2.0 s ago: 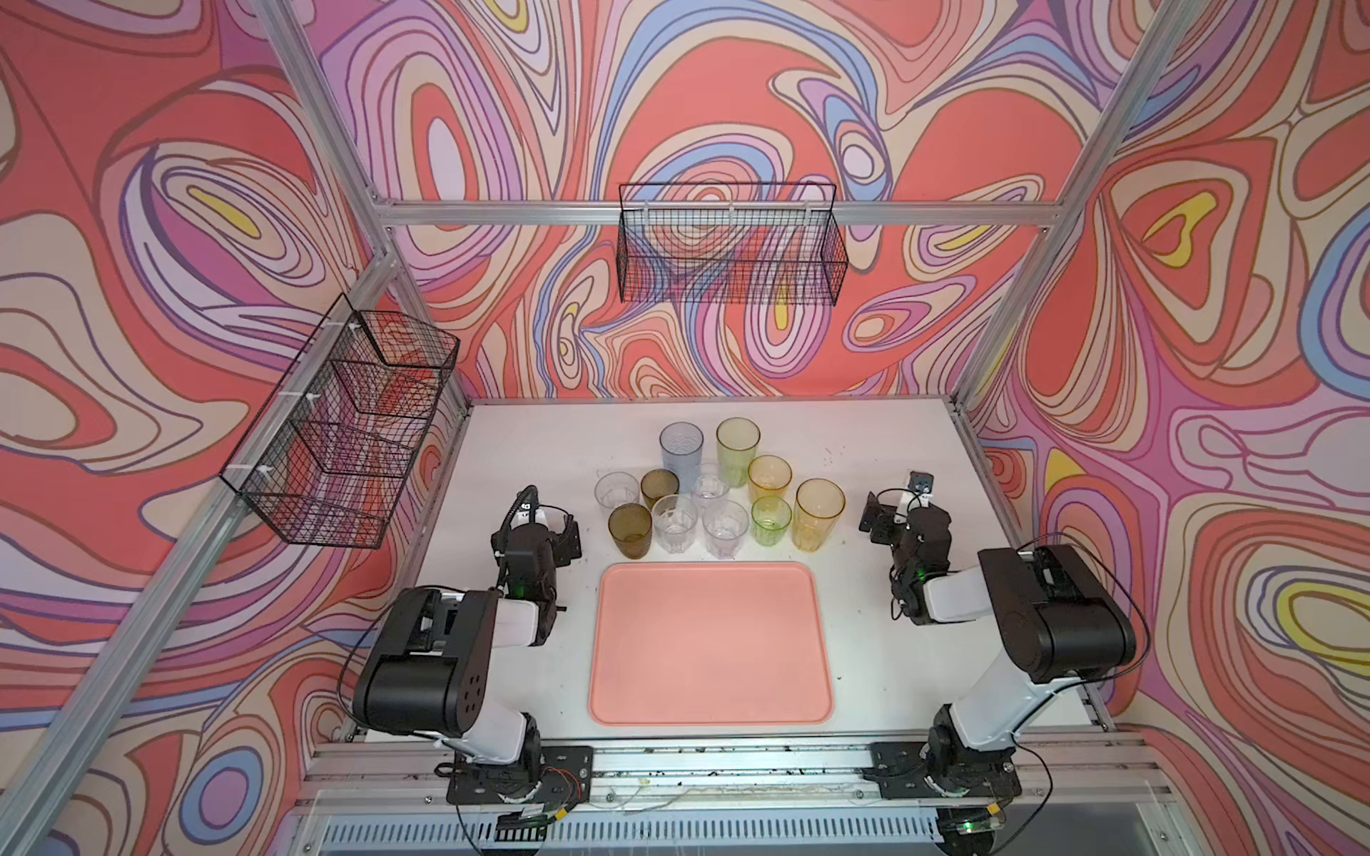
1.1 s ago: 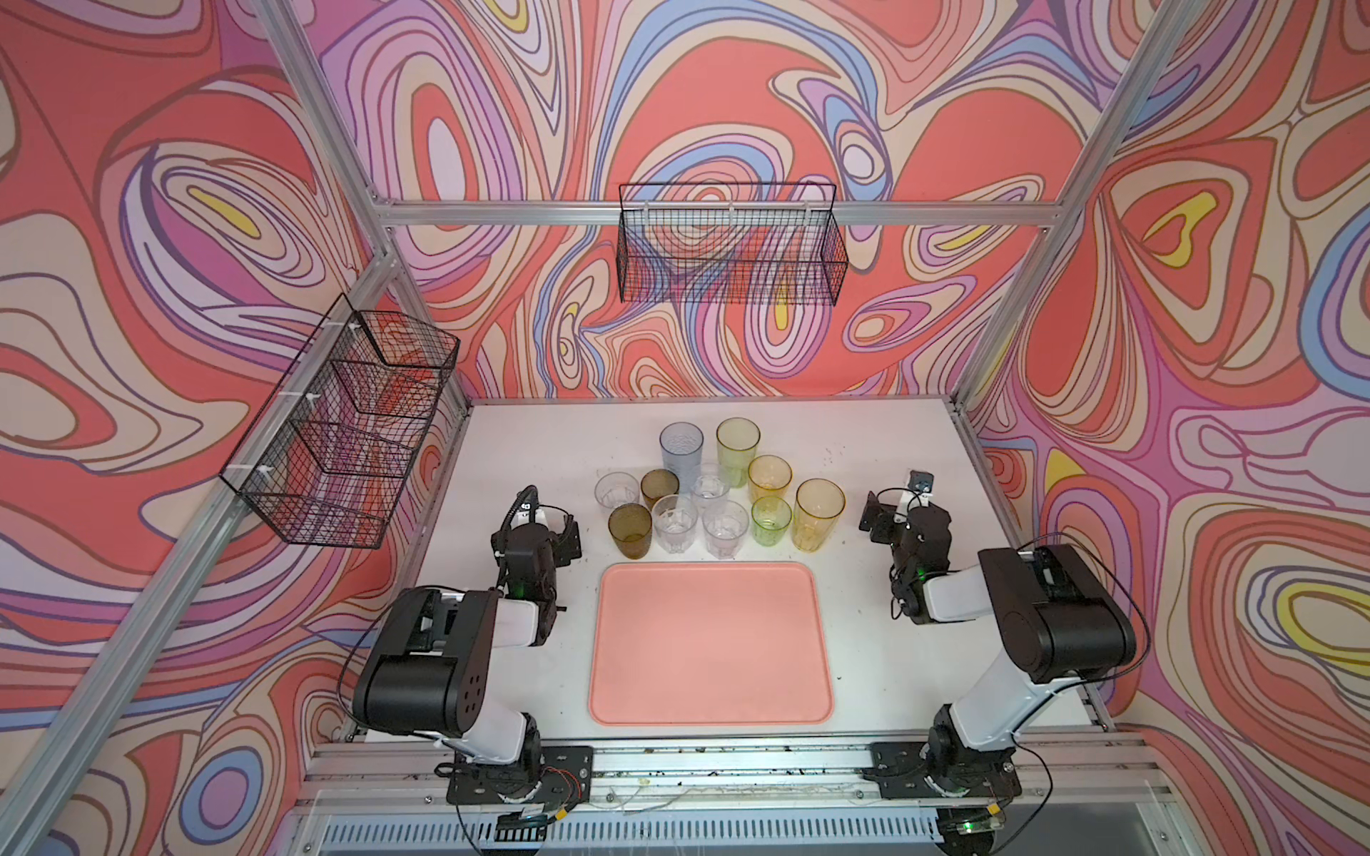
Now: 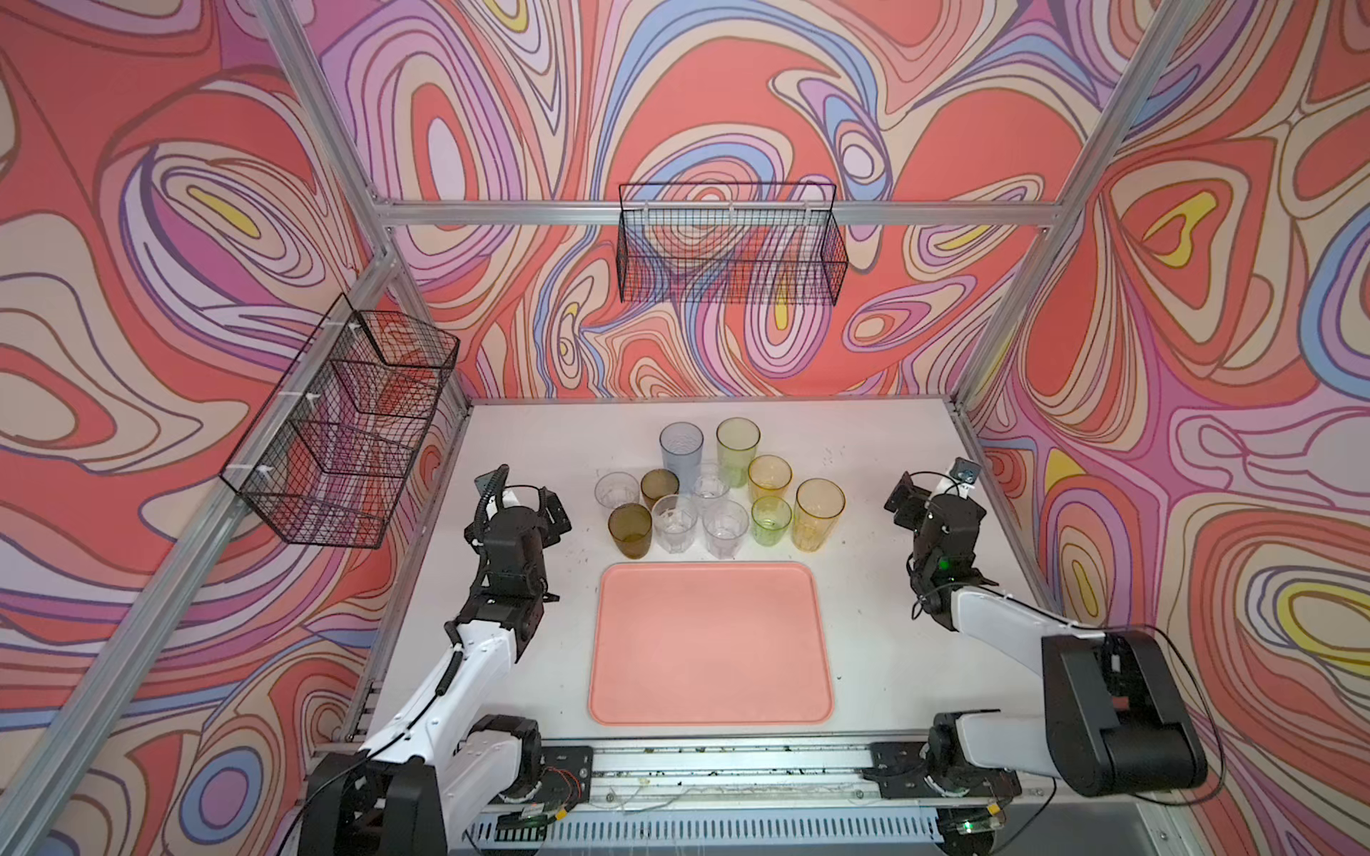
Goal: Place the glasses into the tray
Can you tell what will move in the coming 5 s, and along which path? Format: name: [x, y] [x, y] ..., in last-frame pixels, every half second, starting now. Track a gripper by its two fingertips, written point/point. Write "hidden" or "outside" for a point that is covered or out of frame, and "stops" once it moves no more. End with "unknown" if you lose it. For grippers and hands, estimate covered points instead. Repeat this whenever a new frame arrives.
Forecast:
brown glass: [629, 531] [629, 531] [629, 531] [629, 531] [629, 531] [629, 531] [630, 531] [633, 531] [629, 542] [617, 571] [606, 599]
robot's left gripper: [490, 512]/[546, 491] [520, 523]/[573, 499] [564, 542]/[603, 528] [585, 540]/[611, 531] [598, 528]/[612, 522] [608, 528]/[615, 525] [610, 530]/[615, 528] [612, 529]/[613, 528] [610, 531]/[611, 531] [590, 529]/[592, 529] [580, 599]/[582, 598]
robot's right gripper: [904, 475]/[954, 493] [883, 462]/[928, 482] [852, 493]/[890, 511] stops

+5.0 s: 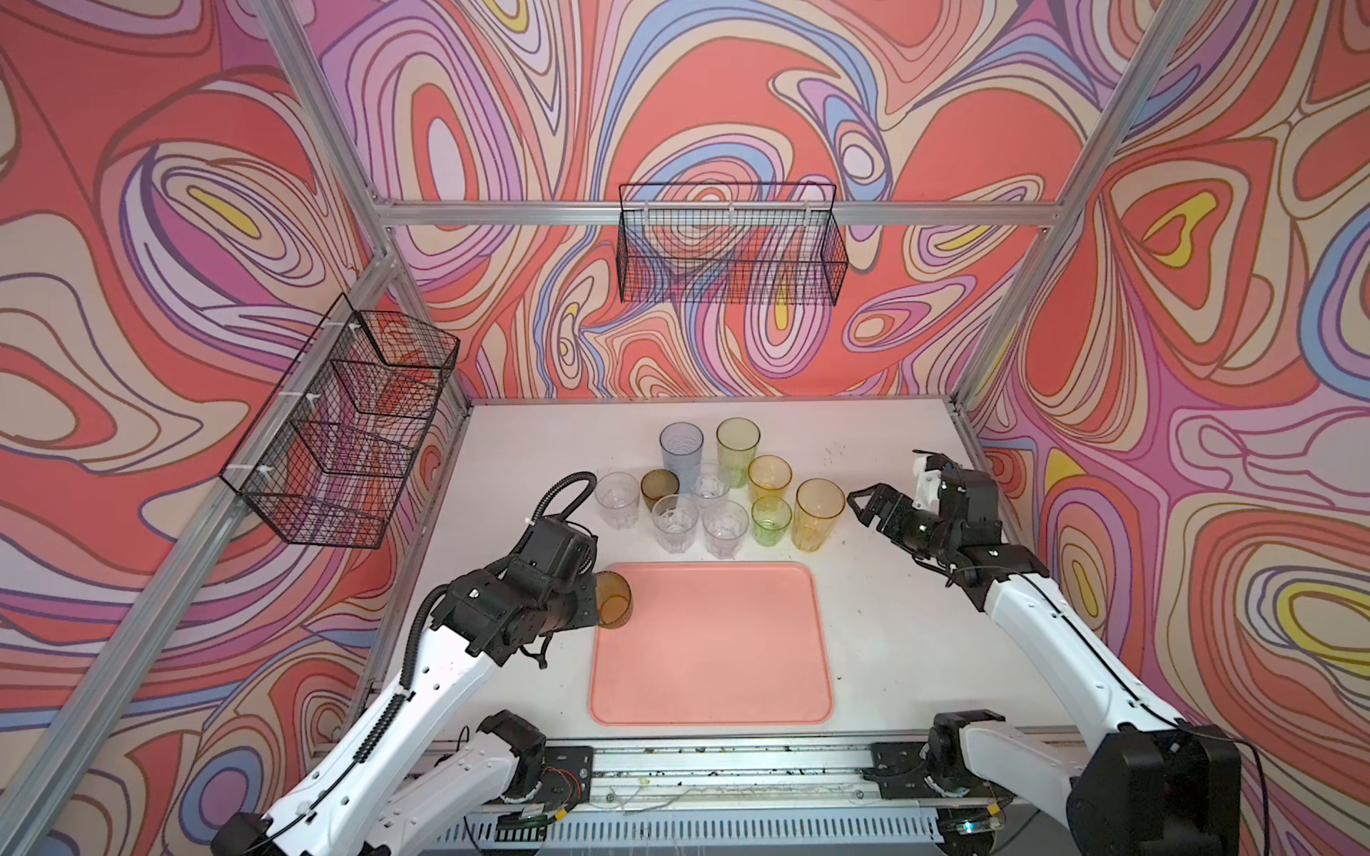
brown glass: [606, 599] [610, 633] [615, 667] [618, 679] stops
robot's left gripper: [580, 599]/[582, 598] [583, 643]/[585, 642] [592, 674]/[594, 674] [584, 675]/[605, 674] [588, 610]/[651, 605] [611, 552]/[663, 536] [597, 527]/[630, 512] [583, 523]/[611, 506] [591, 505]/[608, 495] stops
robot's right gripper: [849, 497]/[884, 520] [850, 498]/[885, 522] [851, 502]/[887, 526] [850, 504]/[886, 529] [852, 503]/[889, 528] [856, 490]/[894, 514] [852, 484]/[888, 506] [848, 465]/[877, 479] [847, 465]/[875, 478] [843, 483]/[870, 496] [847, 479]/[869, 491]

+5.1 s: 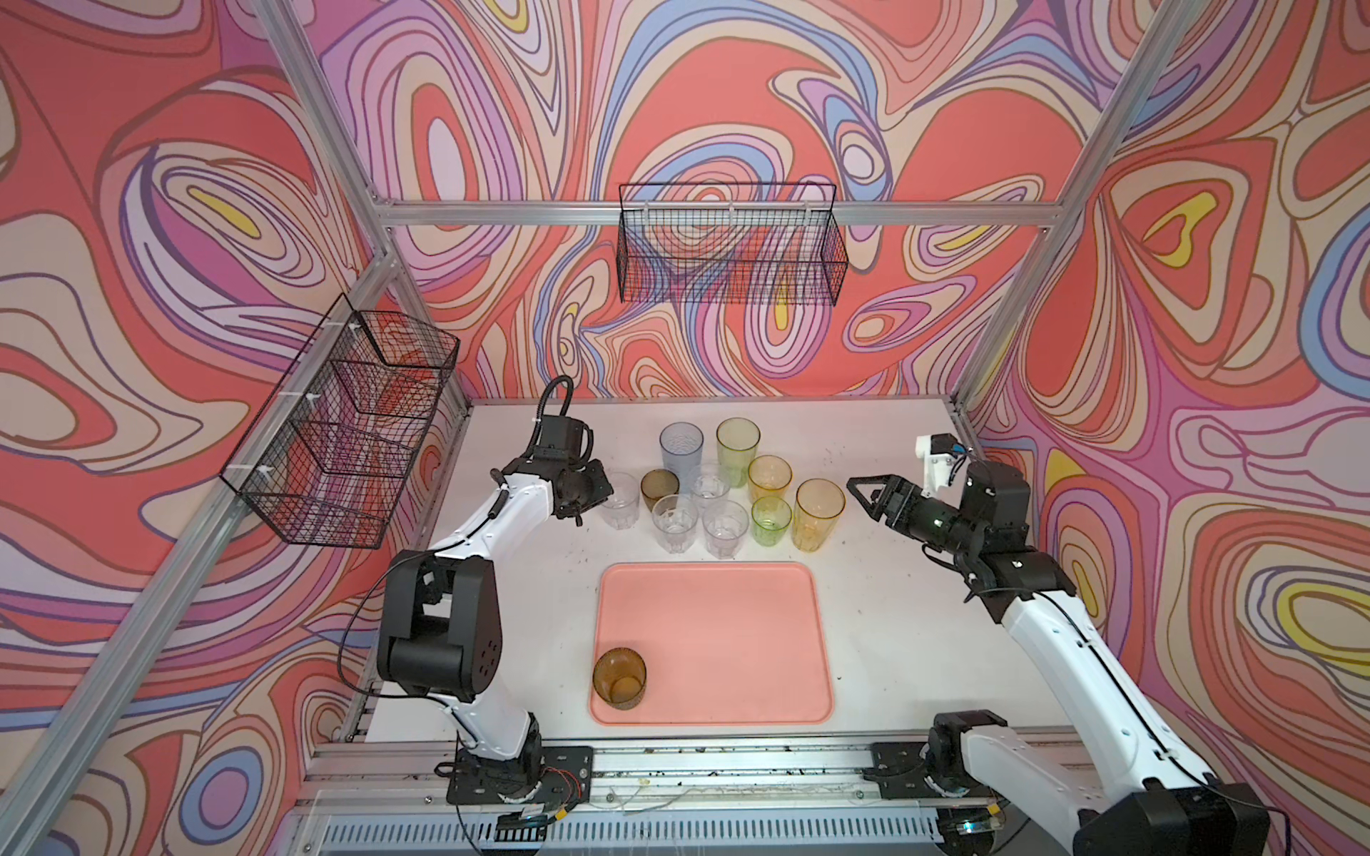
clear glass: [616, 499] [616, 499] [616, 499] [616, 499] [616, 499] [616, 496] [614, 492] [616, 511] [611, 563] [617, 585] [622, 602]
robot's left gripper: [596, 495]/[604, 491] [599, 493]/[604, 491] [597, 493]/[604, 489] [584, 494]/[597, 488] [589, 501]/[598, 497] [594, 499]/[595, 498] [591, 495]/[593, 494] [588, 512]/[590, 512] [586, 564]/[588, 564] [596, 587]/[598, 587] [598, 601]/[600, 600]
robot's right gripper: [849, 482]/[869, 493] [853, 484]/[877, 497] [852, 486]/[879, 500] [851, 486]/[880, 503] [858, 482]/[890, 501] [861, 480]/[894, 498] [862, 481]/[894, 499] [864, 485]/[895, 502] [862, 490]/[894, 508] stops

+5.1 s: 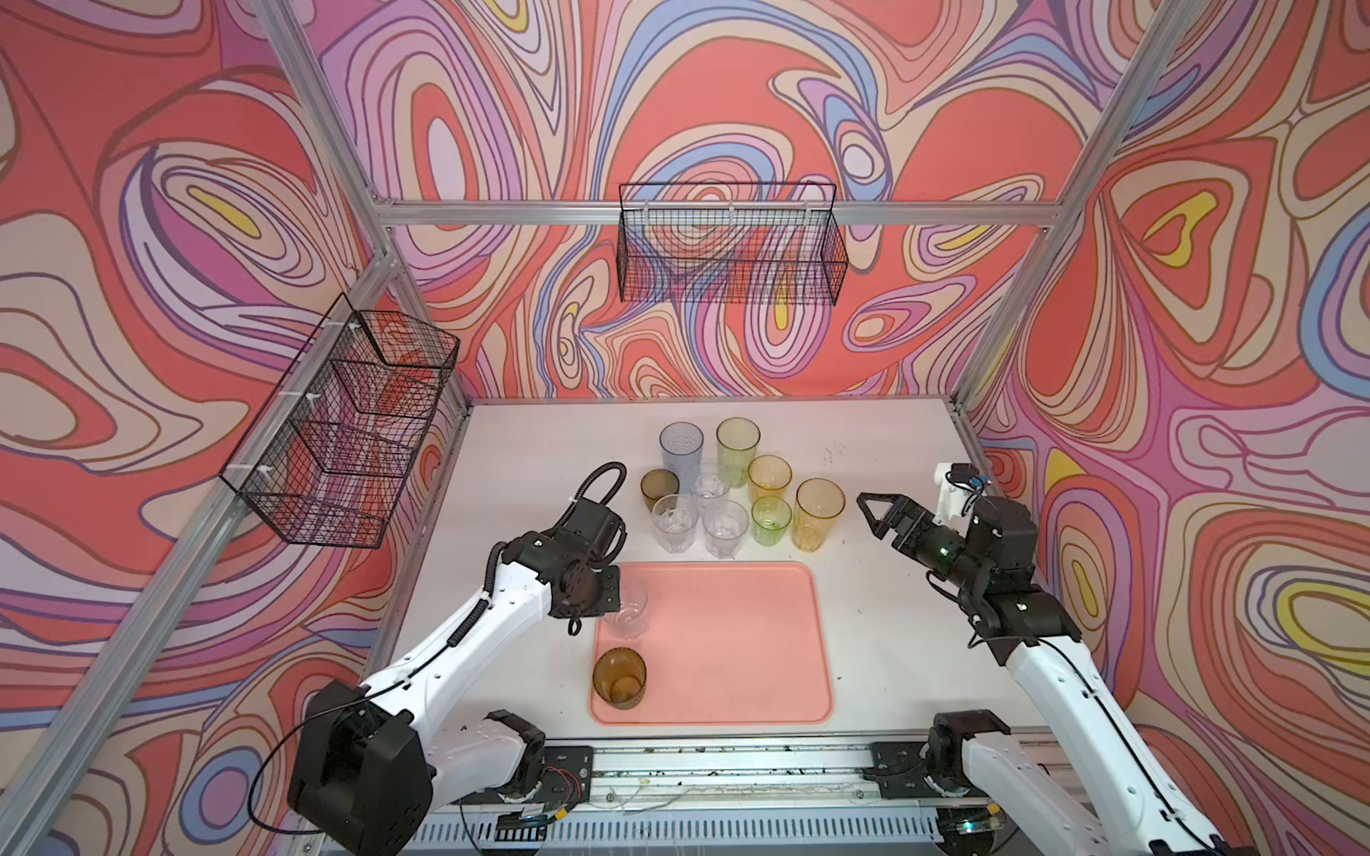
robot's left gripper: [598, 602]/[600, 601] [598, 609]/[601, 609] [586, 608]/[613, 606] [576, 594]/[633, 590] [583, 578]/[639, 574] [587, 569]/[643, 566] [584, 566]/[640, 563] [579, 570]/[636, 567] stops
robot's right gripper: [860, 497]/[890, 516] [856, 498]/[885, 519] [856, 510]/[887, 533] [858, 501]/[890, 523] [834, 496]/[868, 513] [769, 510]/[812, 512] [732, 532]/[765, 527] [714, 550]/[737, 545] [709, 551]/[725, 547] stops

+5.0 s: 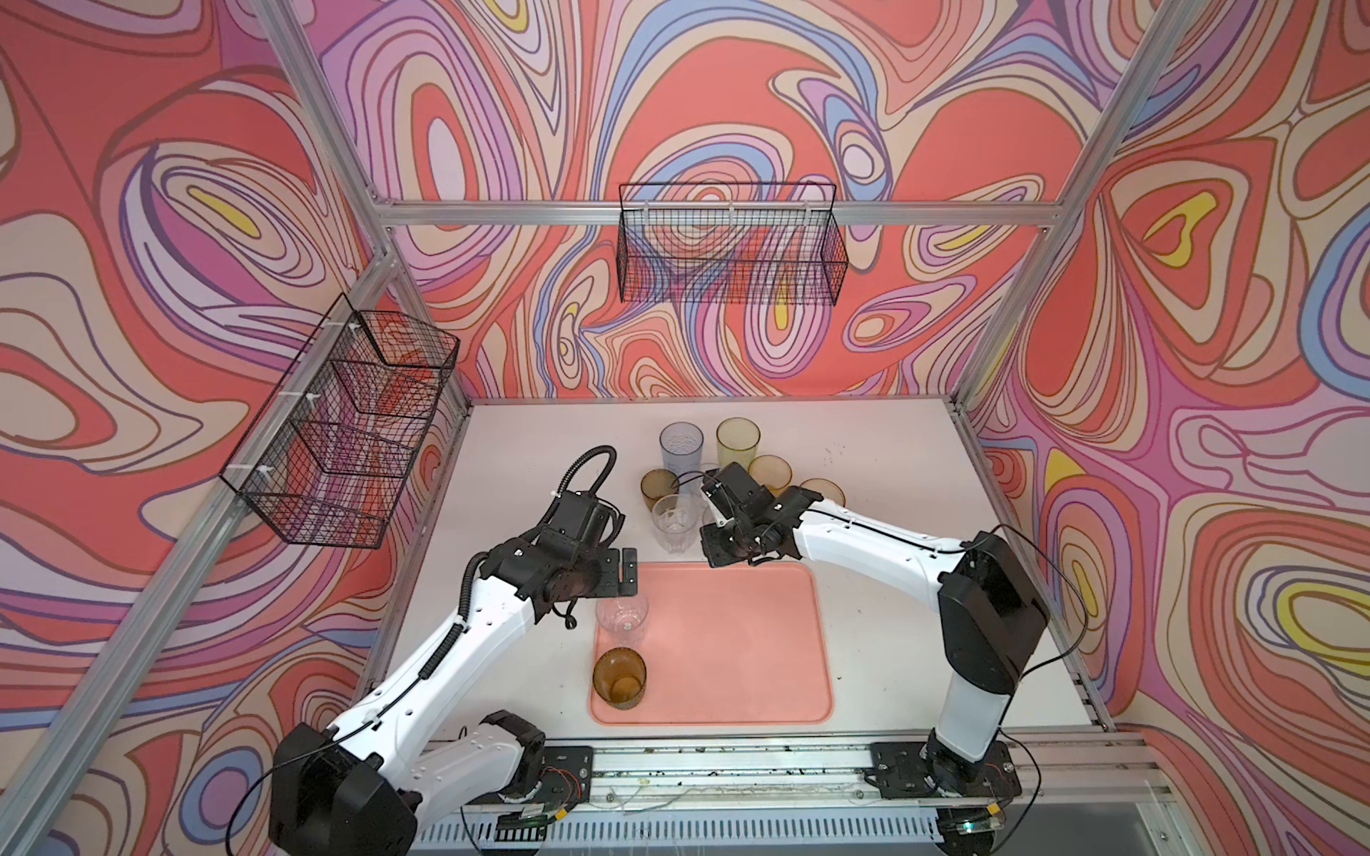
robot's right gripper: [704, 551]/[718, 547] [705, 551]/[718, 547] [703, 541]/[717, 537] [701, 543]/[715, 538] [706, 543]/[712, 541] [708, 539]/[708, 539] [712, 535]/[712, 535] [715, 533]/[715, 533] [703, 568]/[703, 568] [677, 628]/[677, 628] [655, 668]/[655, 668]

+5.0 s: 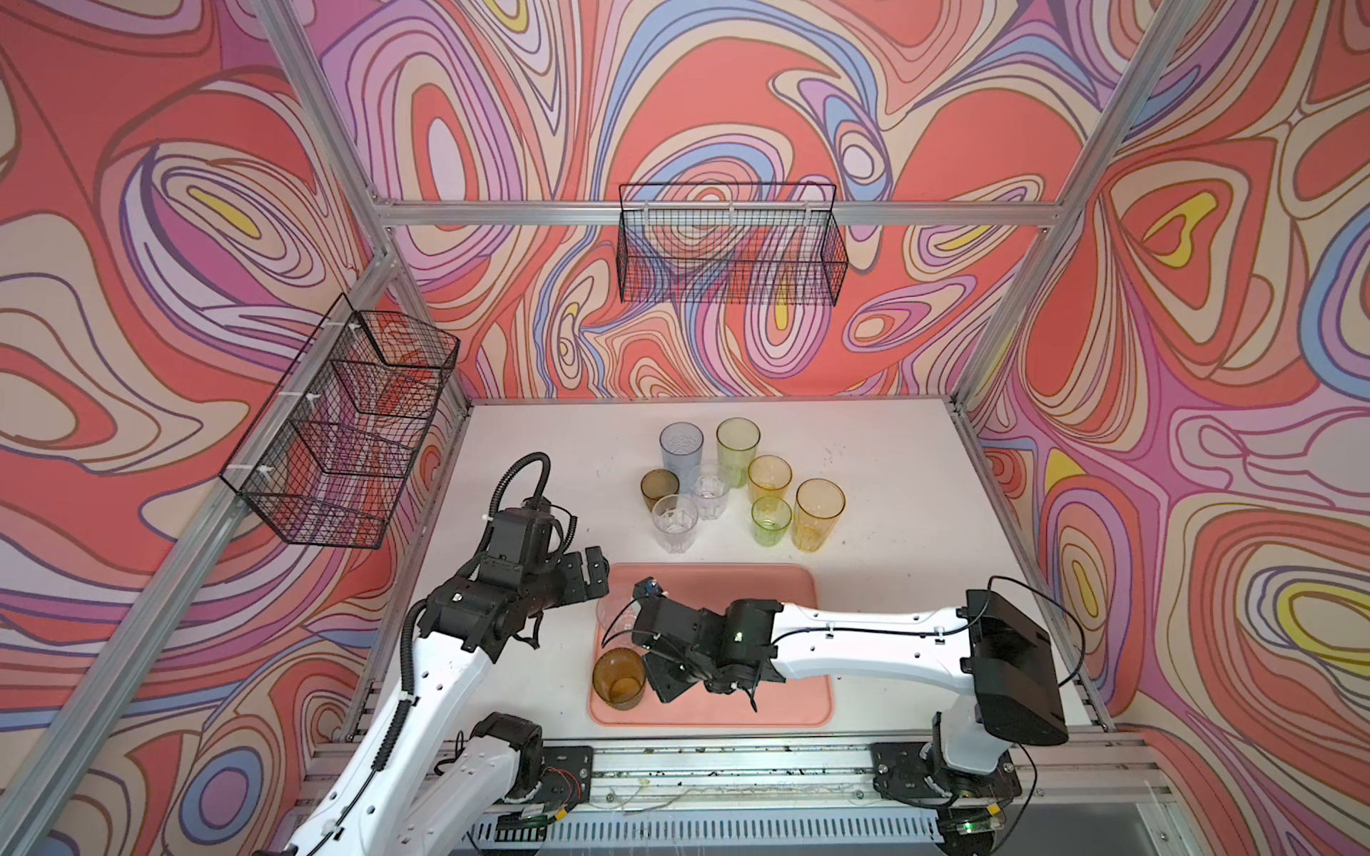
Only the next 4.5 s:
robot's left gripper: [551, 578]/[607, 566] [547, 576]/[604, 564] [547, 576]/[603, 564] [548, 577]/[604, 565] [549, 577]/[605, 566] [549, 576]/[605, 565] [568, 560]/[622, 548] [601, 530]/[649, 517] [625, 524]/[656, 516] [637, 516]/[659, 511]
robot's right gripper: [655, 668]/[655, 668] [657, 684]/[657, 684] [657, 684]/[657, 684] [656, 686]/[665, 679] [646, 664]/[657, 657] [642, 612]/[661, 601] [656, 518]/[692, 509] [674, 497]/[710, 492] [692, 489]/[729, 485] [699, 495]/[736, 491]

